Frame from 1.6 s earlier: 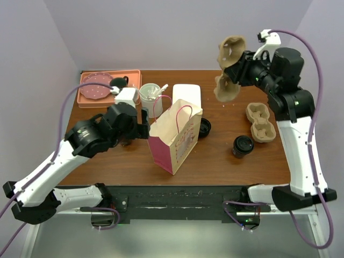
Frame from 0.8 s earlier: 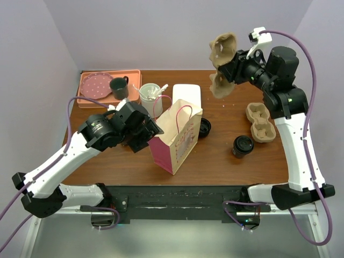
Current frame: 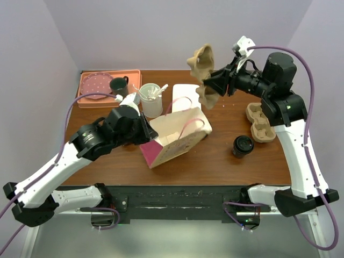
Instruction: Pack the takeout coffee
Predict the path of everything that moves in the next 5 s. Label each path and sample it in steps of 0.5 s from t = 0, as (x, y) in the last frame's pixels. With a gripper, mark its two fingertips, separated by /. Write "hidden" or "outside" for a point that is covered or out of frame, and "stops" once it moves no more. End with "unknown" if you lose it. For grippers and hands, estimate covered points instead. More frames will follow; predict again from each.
paper bag with pink handles: (175, 138) (179, 140) (184, 143) (187, 144) (186, 144) (185, 144) (184, 143) (184, 143) (184, 143) (181, 145) (178, 149)
cardboard cup carrier: (204, 76) (200, 87) (197, 98) (194, 111) (190, 118) (189, 118) (189, 117) (189, 117) (189, 116) (187, 112) (184, 109)
robot's left gripper: (156, 134)/(157, 134) (155, 131)/(155, 131) (157, 136)/(158, 136) (160, 135)/(161, 135) (159, 135)/(161, 135) (158, 131)/(163, 132) (156, 113)/(166, 119) (172, 117)/(179, 127) (178, 125)/(182, 133) (179, 132)/(179, 132) (178, 133)/(178, 133)
robot's right gripper: (205, 80)/(209, 75) (204, 92)/(207, 85) (203, 104)/(204, 96) (199, 118)/(200, 111) (195, 122)/(196, 115) (192, 123)/(194, 116) (192, 122)/(195, 115) (192, 122)/(195, 116) (192, 121)/(195, 114) (190, 116)/(193, 110) (186, 112)/(189, 105)

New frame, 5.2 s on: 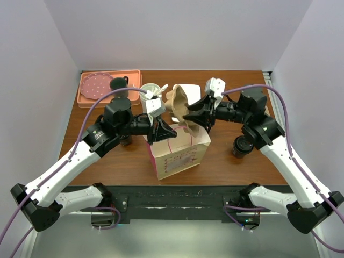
cardboard cup carrier: (182, 110) (182, 118) (180, 115) (180, 119) (178, 122) (178, 124) (181, 127) stops
robot's left gripper: (176, 134)/(176, 134) (174, 135)/(174, 135) (174, 135)/(174, 135) (172, 137)/(172, 137) (172, 138)/(172, 138) (171, 140)/(171, 140) (169, 136)/(170, 146) (147, 120)/(152, 127) (163, 121)/(163, 121) (169, 133)/(169, 133) (177, 145)/(177, 145)
robot's right gripper: (184, 116)/(186, 109) (186, 124)/(186, 116) (184, 120)/(185, 113) (185, 124)/(186, 116) (183, 127)/(182, 120) (183, 131)/(183, 123) (185, 131)/(185, 124) stops

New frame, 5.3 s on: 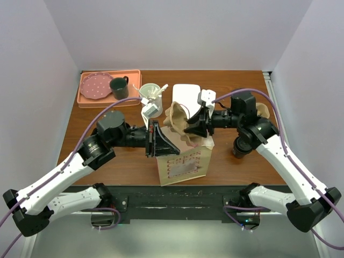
paper bag with pink handles: (184, 155) (188, 156) (190, 156) (191, 156) (191, 154) (191, 150) (190, 148) (188, 146) (186, 145) (185, 146) (181, 144)
cardboard cup carrier: (182, 125) (186, 130) (186, 133) (187, 133) (185, 135) (185, 137) (186, 141) (187, 144) (186, 146) (185, 147) hidden
robot's left gripper: (179, 151)/(179, 151) (170, 137)/(171, 140) (154, 130)/(159, 132) (155, 134)/(162, 135) (162, 130)/(162, 130) (162, 126)/(162, 126) (162, 126)/(162, 126) (163, 124)/(163, 124) (162, 122)/(162, 122) (152, 121)/(158, 122) (144, 126)/(154, 127)
robot's right gripper: (185, 130)/(186, 123) (189, 135)/(190, 128) (190, 138)/(190, 131) (190, 139)/(191, 132) (190, 140)/(190, 132) (188, 138)/(189, 131) (188, 142)/(189, 135) (185, 146)/(186, 139) (184, 145)/(186, 139) stops

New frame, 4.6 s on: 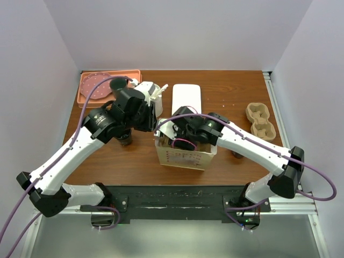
paper bag with pink handles: (185, 146) (179, 144) (177, 147) (176, 148) (176, 147) (173, 147) (170, 145) (166, 141) stops
cardboard cup carrier: (185, 148) hidden hidden hidden hidden (172, 152) (170, 151) hidden hidden hidden hidden
robot's left gripper: (152, 123)/(158, 124) (140, 125)/(150, 125) (142, 117)/(153, 118) (141, 122)/(152, 124) (147, 129)/(151, 130) (148, 128)/(149, 128) (144, 127)/(144, 127) (139, 124)/(146, 125) (130, 121)/(150, 122) (124, 119)/(144, 123) (125, 128)/(144, 133)
robot's right gripper: (184, 147)/(185, 140) (181, 146)/(183, 140) (178, 148)/(181, 134) (169, 137)/(177, 124) (176, 120)/(189, 114) (193, 126)/(207, 123) (193, 131)/(197, 130) (186, 120)/(193, 118) (204, 101)/(216, 102) (243, 129)/(260, 133) (240, 133)/(257, 139)

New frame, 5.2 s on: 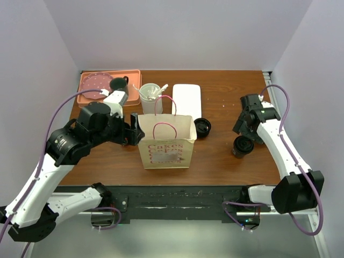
paper bag with pink handles: (166, 141) (166, 141) (166, 141) (166, 141) (166, 141) (166, 141) (166, 141) (166, 141) (165, 139) (171, 140) (175, 141)
cardboard cup carrier: hidden hidden hidden hidden hidden hidden hidden hidden (162, 138) hidden (173, 147)
black lidded coffee cup: (242, 147) (242, 147) (242, 147) (242, 147) (242, 147) (244, 142) (246, 128) (239, 110) (219, 94) (203, 101) (185, 117)
robot's left gripper: (124, 129)/(143, 134) (123, 129)/(143, 134) (123, 129)/(143, 134) (124, 129)/(144, 134) (124, 129)/(143, 132) (125, 127)/(142, 129) (131, 128)/(144, 129) (137, 123)/(141, 123) (145, 114)/(145, 114) (146, 129)/(146, 129) (148, 127)/(148, 127)
robot's right gripper: (240, 133)/(256, 141) (240, 133)/(254, 144) (241, 135)/(255, 147) (241, 137)/(254, 148) (240, 136)/(252, 147) (241, 137)/(254, 146) (243, 115)/(259, 120) (233, 108)/(250, 108) (219, 87)/(234, 79) (210, 109)/(220, 94) (191, 122)/(197, 104)

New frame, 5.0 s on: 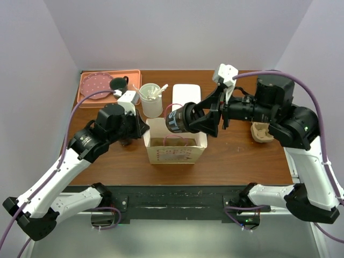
paper bag with pink handles: (175, 141) (174, 140) (174, 139) (173, 145) (171, 149) (168, 149) (166, 151) (165, 153) (168, 154) (169, 155) (170, 157)
robot's left gripper: (148, 126)/(148, 126) (149, 125)/(149, 125) (149, 131)/(149, 131) (147, 131)/(150, 133) (143, 142)/(149, 144) (144, 144)/(147, 146) (139, 140)/(143, 141) (140, 147)/(140, 147) (143, 152)/(143, 152) (144, 151)/(144, 151) (145, 153)/(145, 153)
robot's right gripper: (190, 123)/(197, 105) (186, 141)/(191, 122) (177, 142)/(183, 123) (179, 151)/(183, 133) (174, 161)/(178, 142) (171, 157)/(175, 140) (170, 162)/(173, 144) (170, 163)/(173, 146) (175, 164)/(177, 148) (178, 166)/(179, 150) (178, 162)/(179, 146)

